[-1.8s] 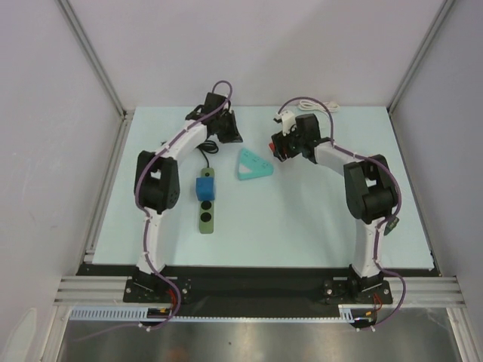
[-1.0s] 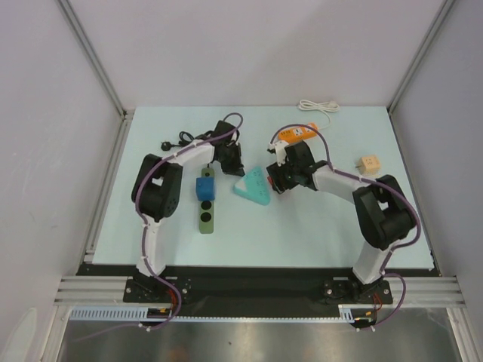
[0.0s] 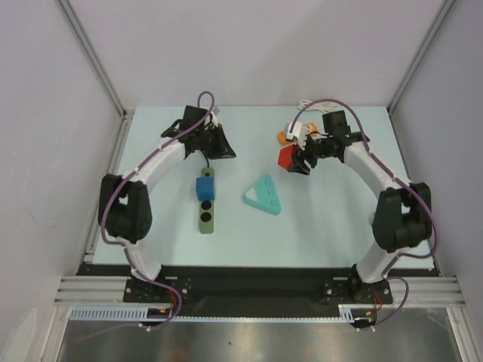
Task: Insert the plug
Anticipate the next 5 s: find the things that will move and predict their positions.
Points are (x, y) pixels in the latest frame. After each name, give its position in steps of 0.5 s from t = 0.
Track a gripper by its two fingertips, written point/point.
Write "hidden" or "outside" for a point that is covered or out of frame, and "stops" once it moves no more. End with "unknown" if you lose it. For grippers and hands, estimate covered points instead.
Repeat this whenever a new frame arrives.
teal triangular power strip: (264, 196) (264, 196) (264, 196) (264, 196) (265, 197) (265, 198) (261, 198) (257, 198) stops
red cube plug: (288, 158) (274, 167) (272, 175) (270, 179) (270, 178) (269, 178) (266, 179) stops
robot's left gripper: (234, 156)/(236, 156) (220, 181)/(222, 181) (222, 182)/(224, 182) (227, 183)/(227, 183) (228, 183)/(228, 183) (228, 183)/(228, 183) (227, 182)/(227, 182) (226, 181)/(226, 181) (224, 180)/(224, 180) (224, 180)/(224, 180) (220, 177)/(226, 177)
robot's right gripper: (288, 170)/(292, 155) (279, 177)/(277, 162) (276, 187)/(272, 173) (277, 188)/(272, 174) (277, 185)/(272, 171) (276, 187)/(271, 173) (272, 188)/(269, 174) (268, 190)/(266, 176) (266, 190)/(265, 175) (267, 191)/(266, 170) (273, 167)/(281, 145)

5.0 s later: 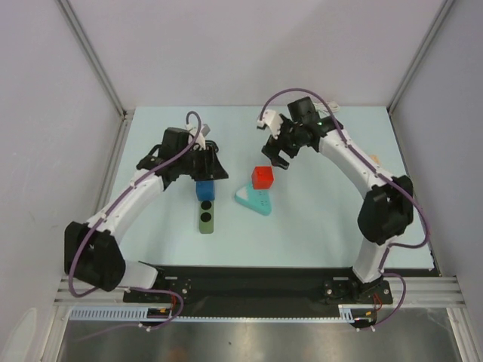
dark green cube plug: hidden (386, 222) (386, 222) (386, 222) (373, 219) (336, 202) (311, 203) (305, 198) stops
robot's left gripper: (219, 176)/(228, 176) (221, 170)/(240, 174) (231, 178)/(247, 181) (231, 179)/(247, 183) (231, 181)/(245, 184) (230, 181)/(243, 184) (233, 181)/(246, 184) (250, 182)/(261, 197) (292, 159)/(293, 185) (306, 175)/(302, 198) (310, 185)/(306, 206)
robot's right gripper: (273, 164)/(283, 142) (343, 134)/(369, 145) (391, 205)/(405, 230) (384, 205)/(400, 227) (374, 210)/(386, 221) (321, 191)/(336, 195) (304, 197)/(320, 198) (306, 172)/(330, 177) (355, 152)/(374, 166) (359, 149)/(375, 164) (362, 147)/(378, 162)

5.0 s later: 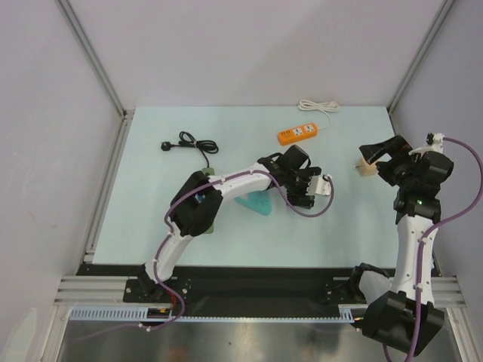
dark green cube plug: (305, 198) (301, 198) (271, 172) (258, 181) (251, 187) (253, 184) (267, 176) (272, 185) (271, 196) (268, 198) (267, 196)
robot's left gripper: (311, 185)/(306, 206) (304, 191)/(302, 205) (271, 157)/(273, 173) (257, 171)/(258, 189) (252, 179)/(255, 197) (249, 179)/(252, 198) (244, 169)/(255, 194) (228, 171)/(230, 173) (225, 180)/(225, 180) stops
robot's right gripper: (362, 147)/(378, 162) (358, 148)/(372, 160) (309, 151)/(324, 144) (271, 200)/(273, 173) (251, 203)/(252, 186) (249, 204)/(250, 187) (268, 187)/(273, 171) (275, 196)/(279, 181) (277, 205)/(278, 190) (273, 207)/(274, 192) (273, 206)/(273, 191)

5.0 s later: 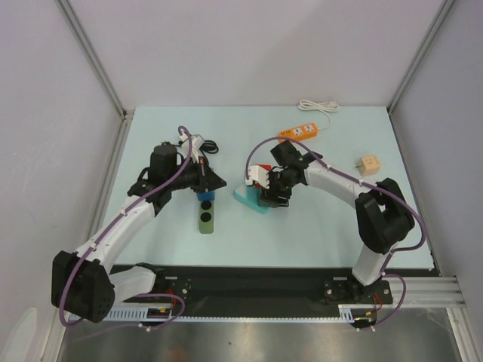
teal triangular power strip: (253, 195) (252, 198) (253, 202) (251, 203) (247, 202) (244, 200) (244, 196) stops
red cube plug: (261, 175) (262, 179) (262, 183) (261, 185) (258, 184) (257, 183) hidden (255, 176) stops
dark green cube plug: (267, 196) (266, 199) (266, 203) (263, 206) (256, 206) (254, 205) (253, 200) stops
robot's left gripper: (225, 183)/(225, 183) (225, 184)/(225, 184) (225, 184)/(225, 184) (225, 184)/(225, 184) (224, 184)/(224, 184) (218, 183)/(220, 183) (216, 184)/(220, 184) (216, 184)/(220, 184) (243, 191)/(243, 191) (246, 193)/(246, 193) (241, 192)/(241, 192)
robot's right gripper: (273, 206)/(273, 191) (272, 209)/(271, 194) (272, 213)/(270, 199) (270, 215)/(268, 201) (263, 217)/(264, 203) (261, 215)/(262, 201) (259, 212)/(262, 190) (264, 200)/(272, 179) (266, 184)/(266, 184) (252, 198)/(252, 198) (253, 182)/(253, 182)

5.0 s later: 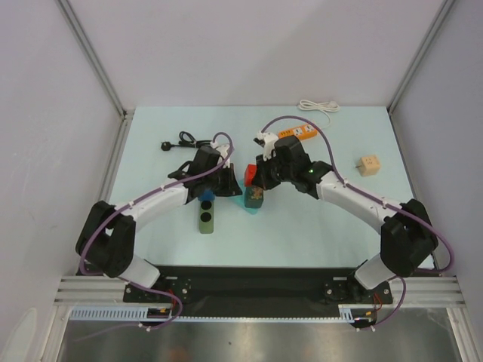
beige cube plug: (368, 165) (368, 165) (368, 165) (368, 165) (368, 165) (368, 165) (363, 161) (361, 161) (363, 160) (360, 161) (308, 187)
robot's left gripper: (241, 192)/(241, 192) (241, 192)/(241, 192) (238, 176)/(242, 176) (218, 152)/(240, 162) (217, 161)/(238, 171) (221, 163)/(240, 173) (221, 163)/(240, 173) (221, 164)/(239, 175) (221, 165)/(240, 176) stops
robot's right gripper: (253, 182)/(253, 182) (258, 196)/(258, 196) (278, 158)/(283, 157) (318, 140)/(343, 142) (364, 147)/(387, 153) (358, 162)/(380, 165) (355, 166)/(362, 166) (348, 159)/(372, 159) (356, 152)/(379, 152) (354, 158)/(369, 158) (298, 187)/(314, 185)

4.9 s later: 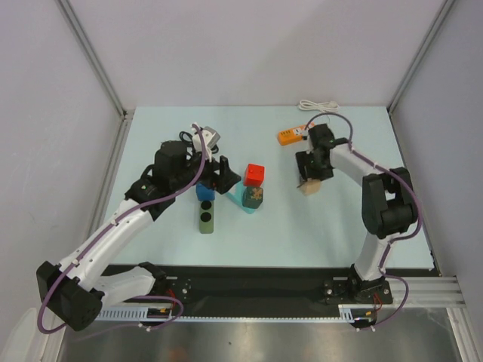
beige cube plug: (309, 186) (302, 194) (302, 194) (302, 194) (294, 194) (280, 181) (273, 183) (276, 187) (280, 181) (281, 175) (281, 172)
robot's left gripper: (223, 166)/(241, 177) (238, 174)/(256, 189) (290, 173)/(305, 192) (296, 185)/(307, 202) (294, 189)/(301, 202) (269, 158)/(277, 170) (265, 183)/(269, 195) (269, 180)/(273, 193) (276, 173)/(279, 185) (278, 167)/(280, 181) (278, 167)/(280, 180)
robot's right gripper: (304, 182)/(320, 180) (298, 181)/(323, 184) (353, 140)/(371, 157) (346, 141)/(363, 156) (336, 143)/(355, 155) (303, 154)/(317, 148) (275, 182)/(282, 163) (287, 177)/(292, 158) (285, 186)/(287, 166) (282, 188)/(282, 173) (278, 184)/(277, 174)

